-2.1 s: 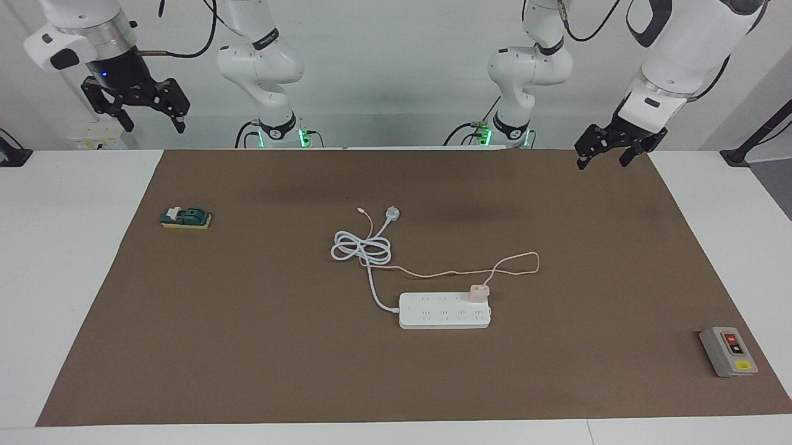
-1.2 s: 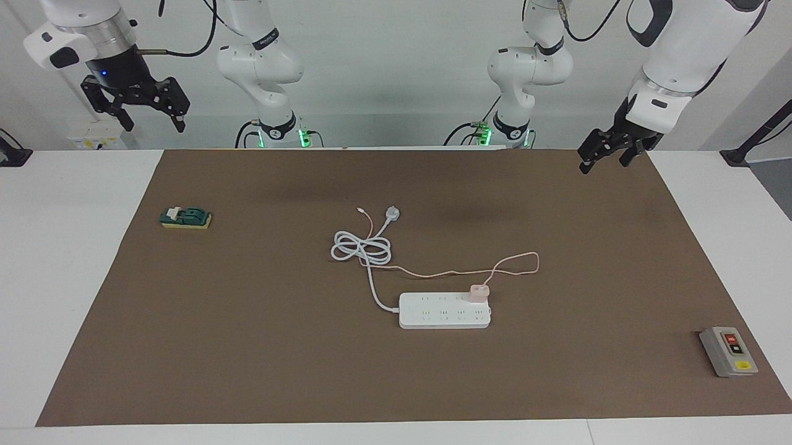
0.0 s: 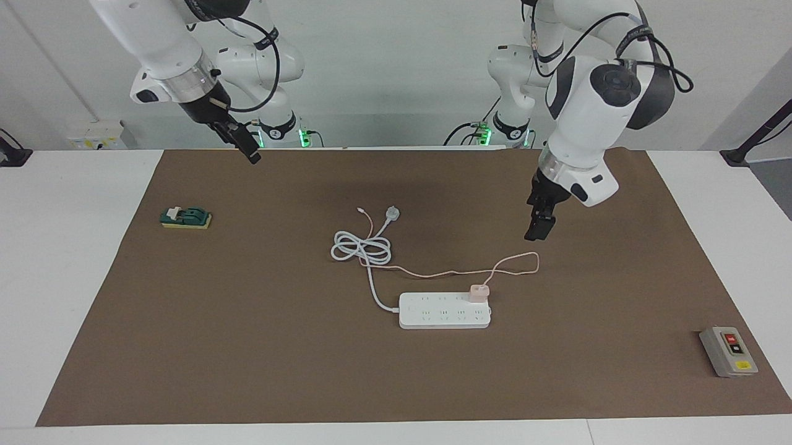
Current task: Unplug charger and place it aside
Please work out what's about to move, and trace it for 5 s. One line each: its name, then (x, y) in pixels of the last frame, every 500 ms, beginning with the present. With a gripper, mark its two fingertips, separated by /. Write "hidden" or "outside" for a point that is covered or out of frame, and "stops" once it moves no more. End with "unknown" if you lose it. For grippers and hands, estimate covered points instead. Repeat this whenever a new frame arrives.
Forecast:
robot's left gripper: (524, 253)/(523, 220) (508, 300)/(501, 264) (500, 311)/(494, 276) (491, 307)/(484, 272) (484, 306)/(477, 272) (486, 305)/(479, 272) (485, 308)/(478, 277) (481, 303)/(476, 279) (479, 300)/(478, 289) stops
robot's right gripper: (249, 151)/(271, 173) (317, 194)/(329, 222) (375, 230)/(378, 261) (407, 260)/(406, 293) (415, 271)/(419, 305) (415, 279)/(421, 311) (415, 281)/(422, 313) (414, 284)/(421, 316) (415, 287)/(423, 319) (415, 289)/(423, 321) (413, 294)/(421, 326)

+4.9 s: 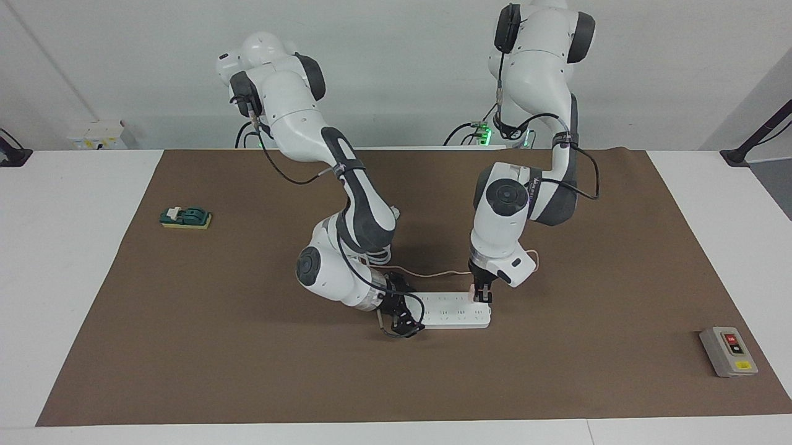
pink charger with cable: (479, 293) (479, 293) (479, 293) (480, 284) (489, 258) (514, 247) (577, 211) (603, 188) (615, 183) (609, 195) (595, 211)
robot's left gripper: (479, 300)/(478, 289) (479, 300)/(478, 289) (479, 299)/(478, 288) (480, 296)/(479, 285) (487, 263)/(488, 252) (523, 245)/(528, 235) (575, 212)/(584, 205) (597, 188)/(609, 184) (606, 175)/(620, 175) (607, 193)/(620, 194) (586, 214)/(597, 214)
robot's right gripper: (413, 294)/(421, 325) (413, 295)/(420, 326) (413, 295)/(420, 326) (413, 295)/(420, 326) (413, 295)/(420, 326) (414, 295)/(421, 327) (415, 293)/(422, 325) (417, 283)/(425, 315) (396, 266)/(404, 300) (357, 242)/(365, 277) (316, 220)/(323, 253)

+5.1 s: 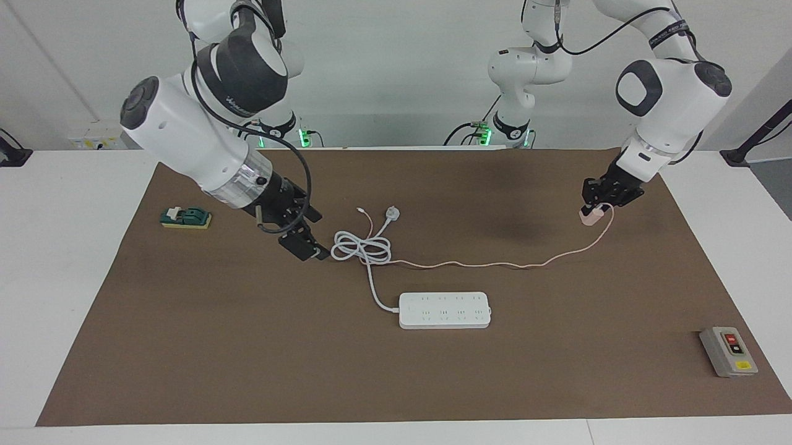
pink charger with cable: (592, 215) (584, 232) (583, 237) (590, 241) stops
robot's left gripper: (583, 220)/(594, 221) (582, 228)/(592, 228) (578, 233)/(590, 233) (594, 224)/(623, 224) (626, 204)/(658, 203) (615, 186)/(649, 183) (600, 177)/(638, 173) (596, 177)/(634, 173) (589, 176)/(629, 173) stops
robot's right gripper: (302, 217)/(310, 250) (242, 210)/(266, 229) (180, 200)/(224, 202) (129, 165)/(179, 162) (127, 133)/(177, 132) (139, 130)/(188, 129) stops

